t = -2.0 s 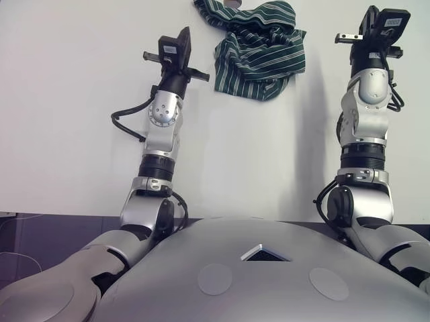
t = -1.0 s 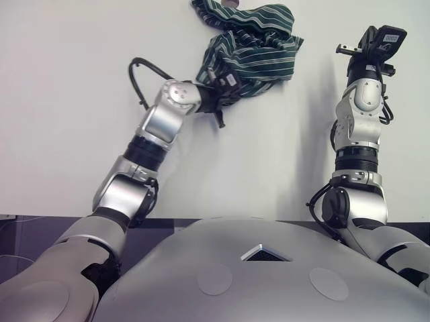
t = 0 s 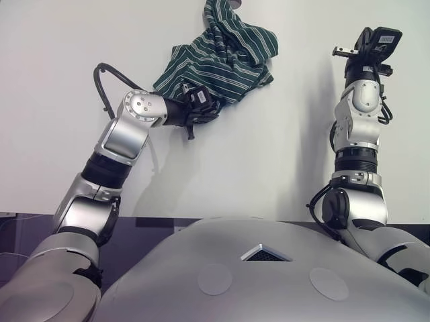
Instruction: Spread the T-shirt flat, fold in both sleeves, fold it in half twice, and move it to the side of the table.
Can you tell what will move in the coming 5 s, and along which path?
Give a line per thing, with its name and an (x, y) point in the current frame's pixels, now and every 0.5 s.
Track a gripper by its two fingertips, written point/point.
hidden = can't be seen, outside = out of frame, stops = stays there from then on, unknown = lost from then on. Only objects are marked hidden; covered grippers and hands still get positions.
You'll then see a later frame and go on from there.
green striped T-shirt: (219, 63) (217, 61) (229, 54) (251, 36) (252, 39) (249, 48) (248, 50) (249, 47) (247, 35) (244, 7) (245, 11)
left gripper: (217, 104)/(219, 116) (209, 100)/(210, 103) (201, 0)/(203, 3) outside outside (192, 21)/(193, 25) (198, 16)/(200, 19) (202, 2)/(204, 5) (204, 0)/(206, 1) outside outside
right gripper: (365, 27)/(368, 27) (365, 30)/(368, 30) (298, 0)/(302, 0) outside outside (302, 91)/(310, 78) (254, 78)/(262, 66) (229, 79)/(234, 71) (232, 78)/(235, 74) outside outside

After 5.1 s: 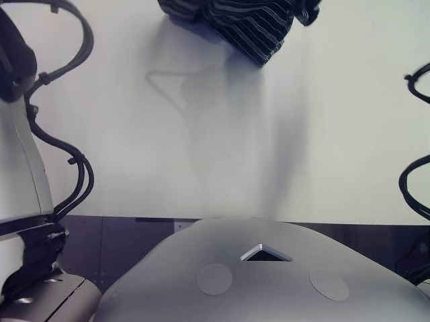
green striped T-shirt: (245, 13) (227, 87) (219, 136) (221, 129) (223, 117) (223, 112) (224, 110) stops
left gripper: outside (165, 142)/(164, 146) (183, 154)/(182, 158) (198, 61)/(198, 64) (180, 70)/(180, 73) (139, 112)/(139, 115) (143, 126)/(144, 129) (185, 125)/(185, 129) (184, 133)/(185, 135) (182, 129)/(183, 133) (170, 140)/(169, 151)
right gripper: outside (291, 132)/(290, 128) (272, 137)/(270, 128) (269, 55)/(268, 51) (279, 43)/(280, 40) (291, 24)/(294, 22) (323, 11)/(327, 10) (339, 20)/(343, 19) (294, 160)/(300, 152) (310, 154)/(310, 151) (297, 167)/(297, 155)

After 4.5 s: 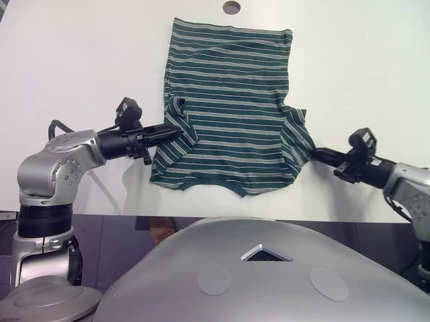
green striped T-shirt: (227, 109) (226, 109) (225, 108) (221, 121) (217, 128) (218, 82) (218, 79) (216, 83) (214, 93) (214, 102) (215, 111)
left gripper: (182, 129)/(183, 133) (170, 140)/(169, 151) (158, 150)/(155, 169) (156, 171)/(153, 185) (164, 169)/(163, 173) (182, 48)/(183, 52) (194, 66)/(194, 71) (202, 71)/(201, 75) (188, 66)/(187, 69) (181, 112)/(180, 115) (174, 158)/(173, 161)
right gripper: (310, 154)/(310, 151) (297, 167)/(297, 155) (283, 179)/(284, 159) (276, 190)/(276, 175) (272, 174)/(272, 171) (269, 56)/(270, 52) (261, 54)/(262, 49) (250, 71)/(251, 66) (234, 109)/(234, 105) (244, 136)/(244, 131) (254, 162)/(254, 158)

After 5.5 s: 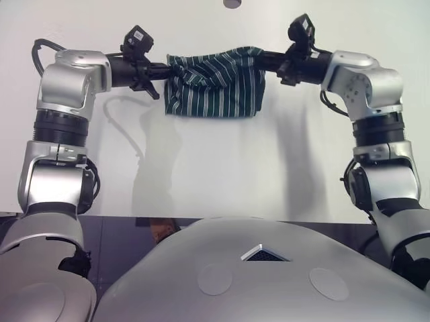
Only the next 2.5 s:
green striped T-shirt: (215, 85) (214, 80) (215, 80) (216, 86) (311, 81) (390, 86)
left gripper: (177, 69)/(177, 72) (155, 44)/(155, 47) (186, 87)/(186, 91) (189, 73)/(189, 76) (174, 47)/(175, 50) (169, 30)/(171, 31)
right gripper: (253, 62)/(253, 58) (262, 24)/(263, 20) (213, 68)/(215, 64) (220, 73)/(220, 69) (331, 82)/(333, 79) (411, 36)/(414, 36)

